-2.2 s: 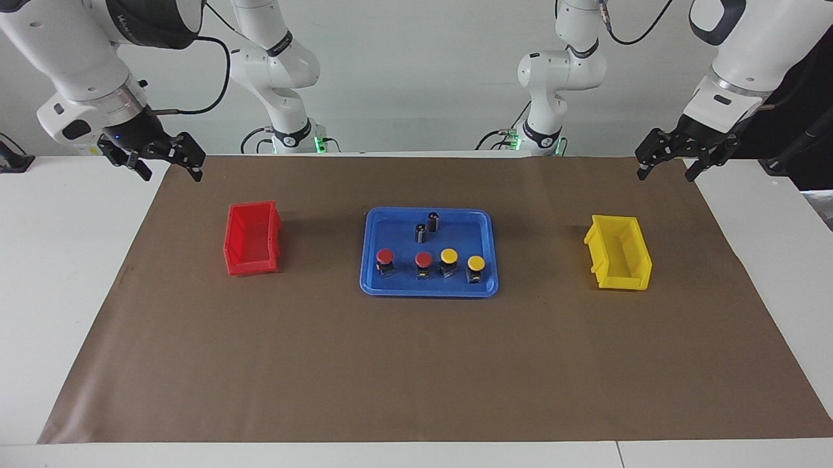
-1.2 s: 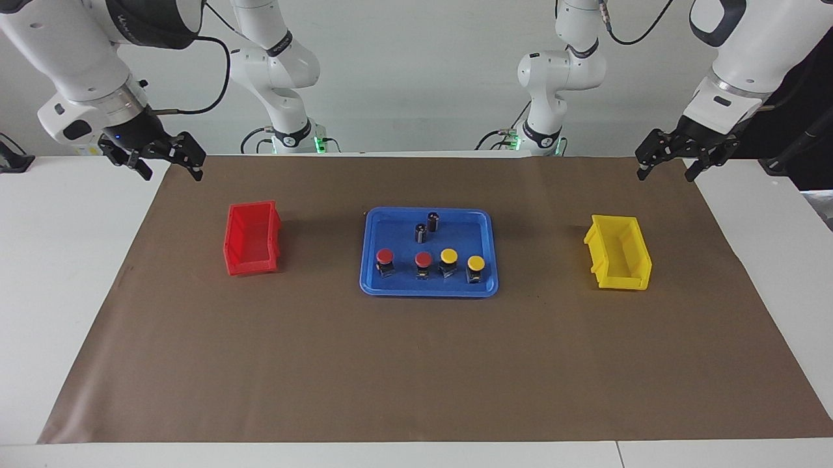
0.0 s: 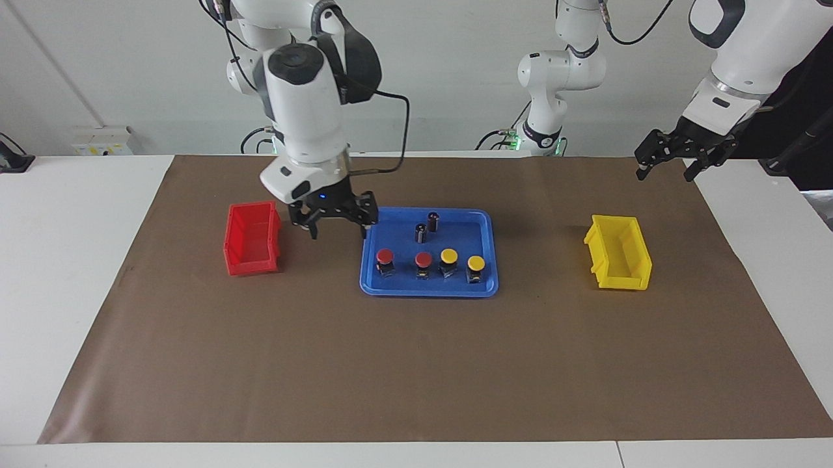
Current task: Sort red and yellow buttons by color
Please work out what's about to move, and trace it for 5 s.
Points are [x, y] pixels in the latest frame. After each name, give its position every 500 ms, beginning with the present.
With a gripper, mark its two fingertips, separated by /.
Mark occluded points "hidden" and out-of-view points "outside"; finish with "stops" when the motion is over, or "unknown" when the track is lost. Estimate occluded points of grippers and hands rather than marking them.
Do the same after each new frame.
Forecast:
red push button: [385, 263] [385, 263] [385, 263] [385, 263] [385, 263] [353, 254] [266, 231] [255, 224] stops
robot's left gripper: [643, 177]/[688, 178] [642, 176]/[686, 177] [640, 180]/[682, 180] [639, 184]/[681, 182] [605, 197]/[645, 193] [525, 233]/[560, 225] [483, 257]/[515, 247] [470, 258]/[501, 249] [466, 266]/[495, 256] stops
robot's right gripper: [319, 238]/[365, 237] [363, 275]/[402, 274] [371, 267]/[407, 265] [373, 266]/[402, 265] [376, 265]/[397, 264] [371, 262]/[386, 261] [255, 230]/[272, 227] [250, 225]/[266, 222] [238, 226]/[253, 224] [247, 227]/[261, 225] [249, 226]/[263, 225]

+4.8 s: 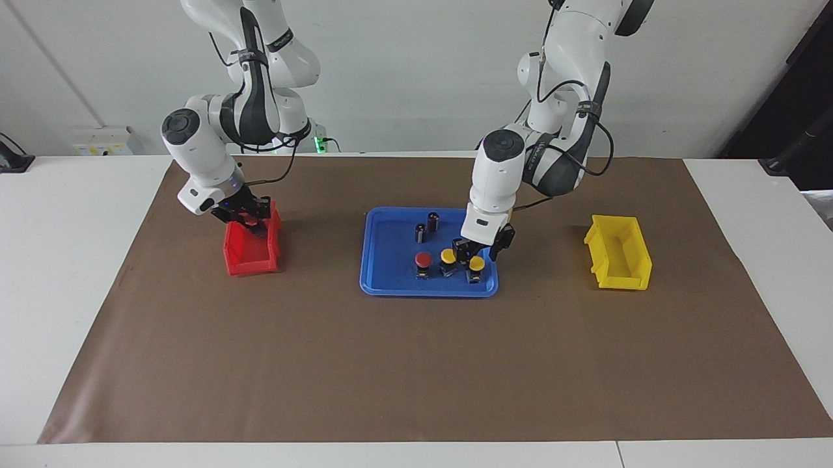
yellow push button: [475, 269] [475, 269] [476, 269] [493, 260] [575, 247] [627, 236] [625, 239] [617, 240] stops
robot's left gripper: [466, 269]/[491, 261] [466, 270]/[490, 262] [470, 270]/[486, 265] [481, 263]/[496, 258] [570, 247]/[587, 242] [631, 233]/[648, 229] [626, 237]/[641, 234] [614, 241]/[629, 238] [615, 239]/[629, 236] [617, 242]/[633, 238] [610, 244]/[636, 238]
robot's right gripper: [248, 227]/[262, 225] [246, 226]/[266, 224] [239, 223]/[260, 220] [263, 221]/[295, 218] [338, 229]/[371, 229] [408, 261]/[439, 261] [411, 267]/[440, 267] [410, 268]/[437, 268] [409, 269]/[435, 269] stops

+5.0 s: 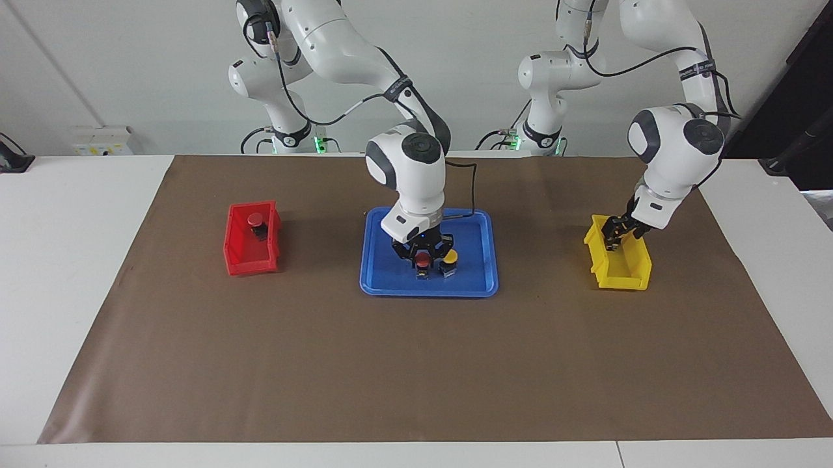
red push button: [423, 265] [411, 261] [310, 243] [246, 238] [242, 243] [249, 245] [256, 247] stops
yellow push button: [448, 263] [448, 263] [448, 263] [448, 263] [448, 263] [448, 263] [448, 263] [454, 262] [505, 261] [584, 260] [638, 261]
robot's left gripper: [610, 244]/[636, 238] [586, 240]/[617, 231] [504, 237]/[536, 226] [454, 250]/[486, 239] [437, 263]/[468, 252] [436, 263]/[461, 254] [438, 263]/[460, 255] [442, 263]/[456, 258] [485, 258]/[500, 251] [601, 256]/[618, 251] [643, 257]/[659, 254]
robot's right gripper: [415, 267]/[430, 267] [403, 262]/[419, 263] [287, 240]/[305, 239] [230, 237]/[248, 235] [231, 241]/[247, 240] [239, 246]/[255, 244] [246, 250]/[262, 248] [242, 249]/[265, 246] [232, 241]/[257, 238] [213, 212]/[244, 209] [166, 183]/[213, 180]

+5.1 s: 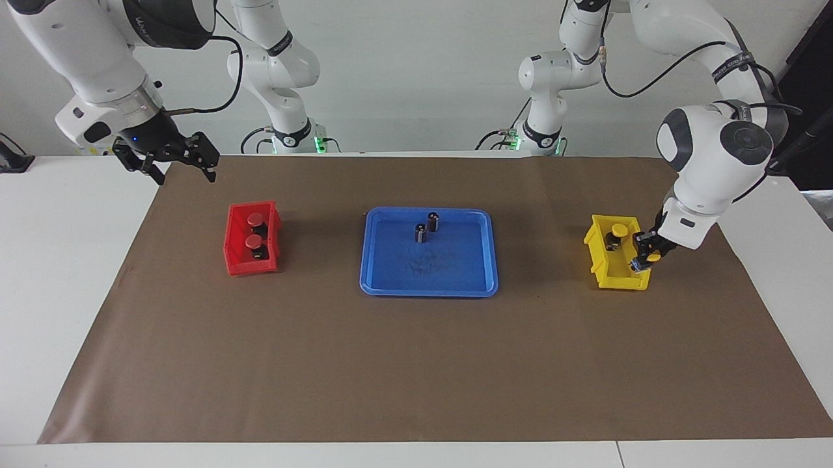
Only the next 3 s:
yellow push button: [644, 261] [631, 259] [623, 263] stops
robot's left gripper: [644, 258]/[660, 254] [630, 256]/[646, 252] [622, 261]/[638, 258] [620, 265]/[636, 262] [620, 265]/[637, 262] [621, 265]/[642, 261] [625, 253]/[659, 246]

